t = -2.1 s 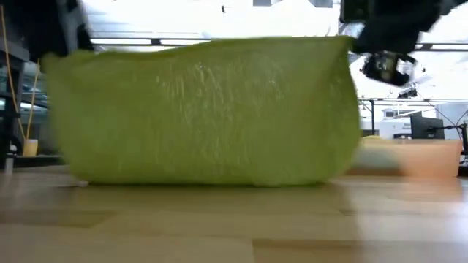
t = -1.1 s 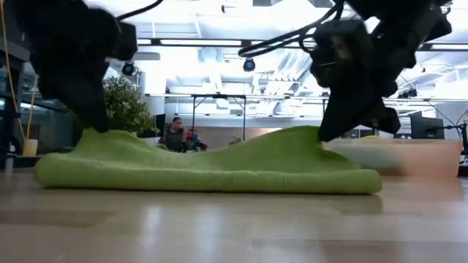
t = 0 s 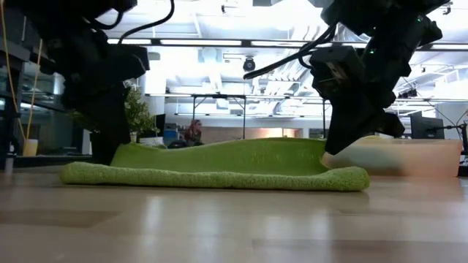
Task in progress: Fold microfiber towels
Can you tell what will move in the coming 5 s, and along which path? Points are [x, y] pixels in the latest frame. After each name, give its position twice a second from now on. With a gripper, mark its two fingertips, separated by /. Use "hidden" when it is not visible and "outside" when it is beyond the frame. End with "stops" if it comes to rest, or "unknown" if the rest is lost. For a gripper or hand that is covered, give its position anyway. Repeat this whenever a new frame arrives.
robot's left gripper: [127, 142]/[129, 142] [129, 138]/[133, 139] [135, 84]/[127, 78] [94, 173]/[70, 178] [90, 184]/[66, 191] [89, 185]/[65, 192] [89, 185]/[65, 192] [87, 186]/[68, 191] [56, 175]/[56, 175] [107, 141]/[107, 141] [110, 156]/[110, 156]
robot's right gripper: [328, 153]/[328, 153] [321, 148]/[334, 158] [324, 101]/[329, 119] [323, 98]/[328, 117] [344, 84]/[328, 105] [374, 180]/[352, 182] [357, 156]/[336, 161] [371, 197]/[353, 194] [370, 175]/[370, 175] [352, 146]/[352, 146] [337, 147]/[337, 147]

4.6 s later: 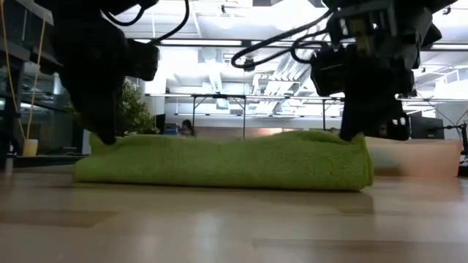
green microfiber towel: [224, 162] [223, 165] [222, 168] [222, 171] [222, 173] [222, 173] [222, 173] [229, 174] [233, 174] [233, 174] [261, 174]
robot's left gripper: [113, 144]/[113, 144] [113, 155]/[114, 155] [122, 154]/[124, 153] [118, 120]/[118, 118] [129, 71]/[118, 49] [144, 46]/[139, 20] [147, 52]/[145, 29] [150, 55]/[149, 32] stops
robot's right gripper: [344, 142]/[344, 143] [338, 148]/[338, 148] [325, 145]/[332, 153] [306, 100]/[318, 120] [389, 135]/[408, 157] [337, 160]/[371, 181] [325, 177]/[351, 194] [349, 193]/[351, 194] [361, 192]/[361, 192] [365, 193]/[365, 194] [391, 186]/[391, 186]

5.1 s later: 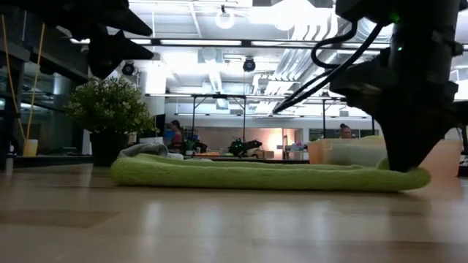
green microfiber towel: [267, 175] [265, 167] [258, 159] [243, 151] [227, 145] [212, 149] [205, 157] [203, 166] stops
robot's left gripper: [152, 55]/[151, 35] [155, 62]/[154, 44] [150, 117]/[150, 107] [145, 171]/[145, 166] [148, 177]/[147, 174] [148, 177]/[147, 174] [148, 177]/[148, 174] [152, 148]/[148, 140] [146, 92]/[127, 80] [186, 130]/[161, 143] [187, 136]/[166, 158]
robot's right gripper: [398, 179]/[398, 179] [384, 133]/[384, 133] [350, 95]/[350, 95] [311, 76]/[311, 76] [249, 59]/[249, 59] [179, 91]/[179, 91] [161, 81]/[170, 96] [219, 64]/[235, 90] [310, 75]/[318, 88] [323, 68]/[328, 79] [323, 68]/[327, 79]

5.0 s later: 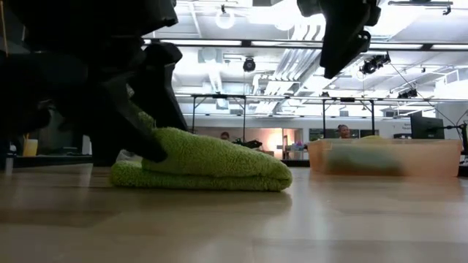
green microfiber towel: [201, 163] [202, 159] [191, 150] [167, 161] [153, 167] [147, 167] [142, 167] [149, 168] [181, 169] [213, 165] [197, 149]
robot's left gripper: [187, 136]/[166, 158] [182, 141]/[181, 142] [175, 113]/[175, 113] [134, 152]/[133, 153] [119, 179]/[108, 186] [110, 127]/[72, 127] [139, 130]/[126, 125] [137, 161]/[137, 161] [171, 185]/[171, 185] [214, 153]/[214, 153] [203, 97]/[203, 97]
robot's right gripper: [323, 68]/[327, 79] [316, 66]/[321, 77] [314, 66]/[320, 77] [312, 66]/[319, 77] [315, 67]/[321, 78] [320, 65]/[325, 77] [288, 76]/[294, 96] [285, 80]/[291, 100] [288, 76]/[293, 97] [282, 73]/[288, 95] [280, 70]/[285, 92]

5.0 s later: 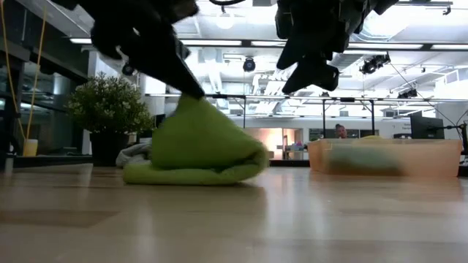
green microfiber towel: [197, 149] [168, 143] [161, 153] [162, 161] stops
robot's left gripper: [203, 97]/[203, 97] [167, 63]/[167, 63] [153, 120]/[153, 119] [159, 133]/[159, 130] [125, 95]/[105, 81] [113, 150]/[102, 151] [108, 166]/[100, 168] [118, 129]/[111, 130] [121, 145]/[112, 147] [132, 151]/[122, 154] [136, 168]/[127, 172]
robot's right gripper: [280, 70]/[285, 92] [268, 73]/[273, 95] [269, 73]/[274, 95] [268, 72]/[274, 95] [263, 70]/[270, 93] [262, 71]/[269, 94] [261, 71]/[270, 94] [259, 70]/[267, 94] [257, 73]/[265, 96] stops

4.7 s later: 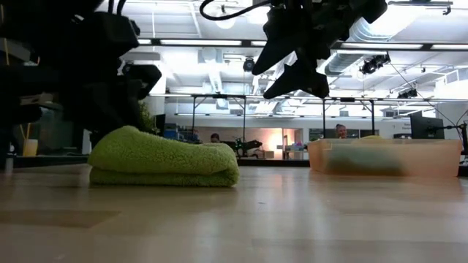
green microfiber towel: [162, 161] [161, 162] [161, 161] [161, 161] [161, 166] [166, 165] [167, 166] [167, 166] [167, 167] [177, 165] [203, 153]
robot's left gripper: [145, 141]/[136, 145] [139, 165]/[131, 169] [147, 150]/[140, 155] [149, 104]/[143, 106] [146, 156]/[139, 158] [156, 156]/[153, 161] [156, 158]/[153, 162] [155, 159]/[152, 163] [155, 159]/[152, 163] [162, 136]/[159, 138] [144, 46]/[140, 44]
robot's right gripper: [254, 76]/[265, 97] [253, 75]/[265, 97] [253, 75]/[265, 97] [251, 73]/[263, 95] [249, 72]/[260, 94] [243, 78]/[253, 102] [215, 128]/[225, 145] [202, 154]/[212, 167] [199, 172]/[209, 182] [213, 186]/[214, 186] [232, 154]/[232, 154]

